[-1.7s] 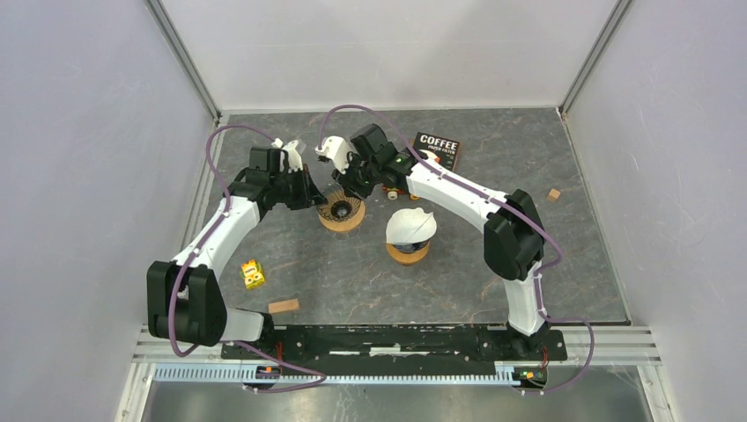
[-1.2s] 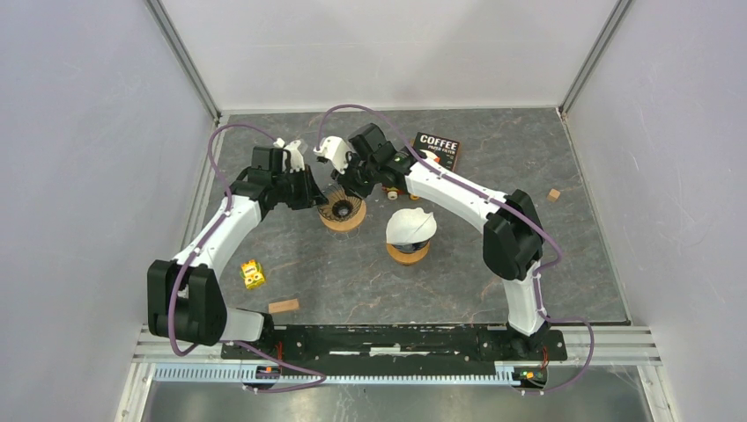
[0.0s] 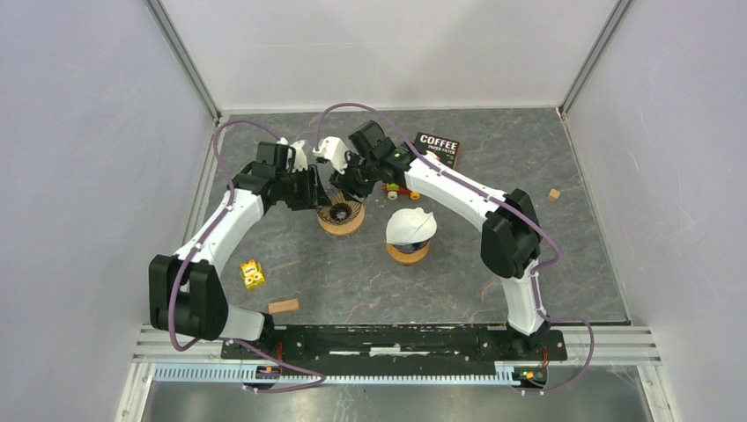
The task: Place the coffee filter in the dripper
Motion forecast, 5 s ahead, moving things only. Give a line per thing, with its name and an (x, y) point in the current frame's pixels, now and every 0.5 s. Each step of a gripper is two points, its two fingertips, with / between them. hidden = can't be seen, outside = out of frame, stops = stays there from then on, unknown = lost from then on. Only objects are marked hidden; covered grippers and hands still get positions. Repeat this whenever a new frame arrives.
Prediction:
orange and black coffee filter box: (433, 159) (433, 159) (433, 159) (433, 159) (440, 160) (456, 163) (465, 165) (469, 164) stops
robot's left gripper: (319, 205)/(330, 204) (314, 199)/(333, 197) (303, 172)/(329, 173) (299, 165)/(326, 168) (292, 161)/(320, 164) (295, 159)/(322, 163) (297, 166)/(323, 170) stops
robot's right gripper: (346, 198)/(351, 184) (348, 195)/(357, 172) (389, 123)/(408, 99) (399, 148)/(416, 128) (409, 161)/(422, 140) (446, 174)/(460, 153) (471, 181)/(483, 164) (452, 195)/(460, 182) (436, 190)/(445, 178) (438, 188)/(446, 177) (440, 182)/(446, 174)

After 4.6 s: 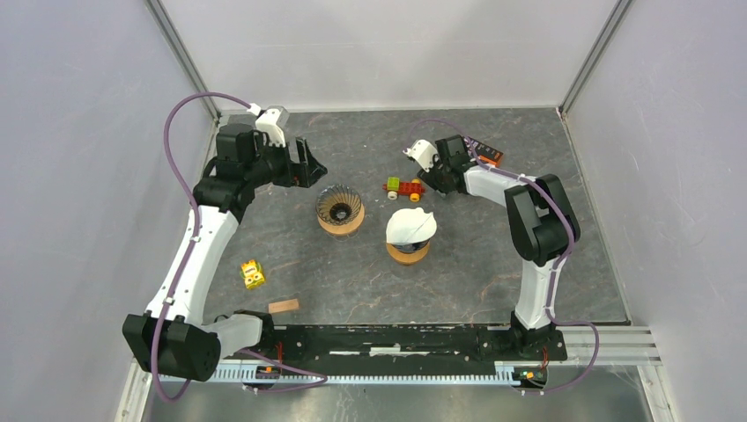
robot's right gripper: (439, 187)/(447, 176) (440, 181)/(445, 175) (443, 174)/(443, 174) (442, 170)/(442, 170) (436, 175)/(441, 169) (440, 177)/(444, 171) (443, 175)/(444, 172) (441, 173)/(441, 173) (439, 169)/(439, 169) (433, 176)/(440, 168) (434, 174)/(439, 168)

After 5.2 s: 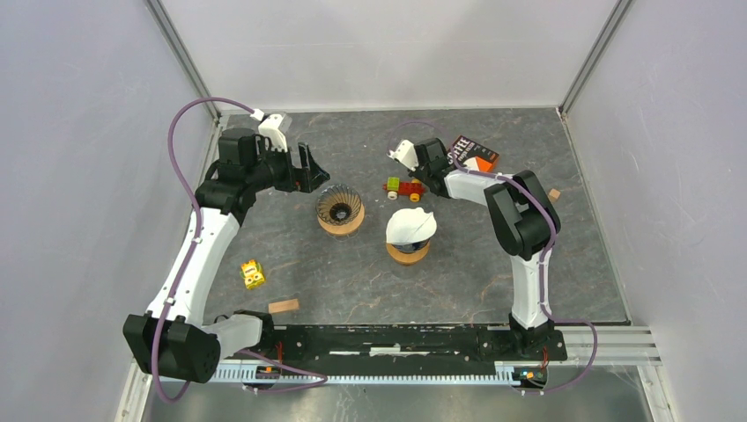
brown paper coffee filter: hidden hidden hidden hidden (454, 176) (448, 174) (446, 173) (444, 172) (444, 164) (441, 141) (407, 135)
robot's left gripper: (302, 172)/(328, 175) (302, 174)/(328, 178) (302, 174)/(328, 178) (302, 175)/(328, 179) (302, 175)/(328, 178) (301, 175)/(328, 179) (301, 176)/(328, 180) (302, 175)/(328, 180) (305, 174)/(331, 180) (318, 137)/(342, 153) (354, 116)/(370, 152)
robot's right gripper: (437, 175)/(440, 169) (436, 175)/(441, 168) (440, 174)/(440, 174) (441, 172)/(441, 172) (443, 167)/(443, 167) (438, 159)/(438, 159) (443, 162)/(443, 162) (441, 166)/(441, 166) (449, 153)/(449, 153) (453, 123)/(453, 123) (417, 136)/(417, 136)

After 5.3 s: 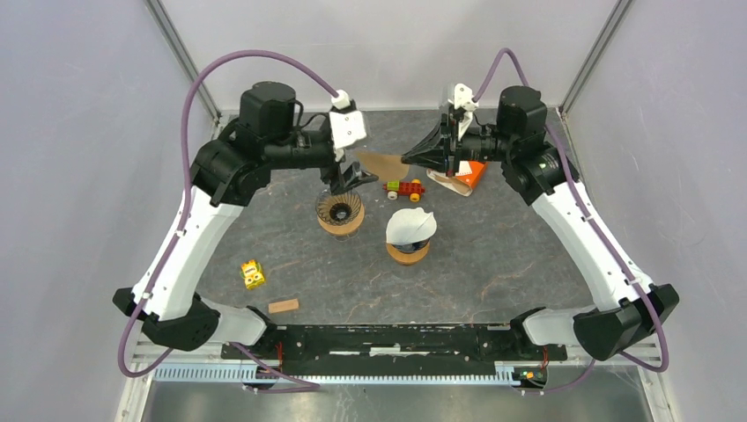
brown paper coffee filter: (383, 166) (383, 176) (383, 184) (381, 186) (373, 188) stops
robot's left gripper: (371, 139)/(379, 176) (385, 164)/(387, 185) (389, 170)/(390, 181) (393, 179)/(393, 179) (371, 177)/(371, 177) (377, 174)/(377, 174) stops
robot's right gripper: (402, 157)/(402, 157) (397, 174)/(397, 174) (395, 176)/(395, 176) (395, 175)/(395, 175) (409, 202)/(409, 172) (405, 215)/(402, 192) (398, 207)/(397, 189) (398, 203)/(397, 192) stops

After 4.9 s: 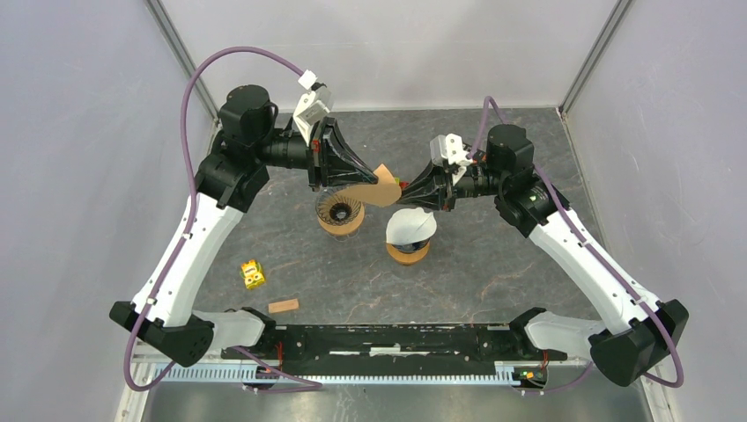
brown paper coffee filter: (371, 189) (371, 189) (373, 190) (380, 183) (394, 139) (406, 115) (416, 121) (421, 126) stops
robot's left gripper: (378, 179)/(378, 179) (378, 181)/(378, 181) (379, 180)/(379, 180) (382, 178)/(382, 178) (379, 126)/(390, 146) (347, 92)/(376, 105) (381, 117)/(407, 126) (395, 112)/(424, 121) (398, 116)/(426, 124) stops
robot's right gripper: (396, 200)/(396, 196) (396, 200)/(396, 197) (395, 198)/(394, 195) (390, 201)/(390, 199) (394, 146)/(394, 146) (420, 127)/(420, 127) (419, 134)/(419, 134) stops

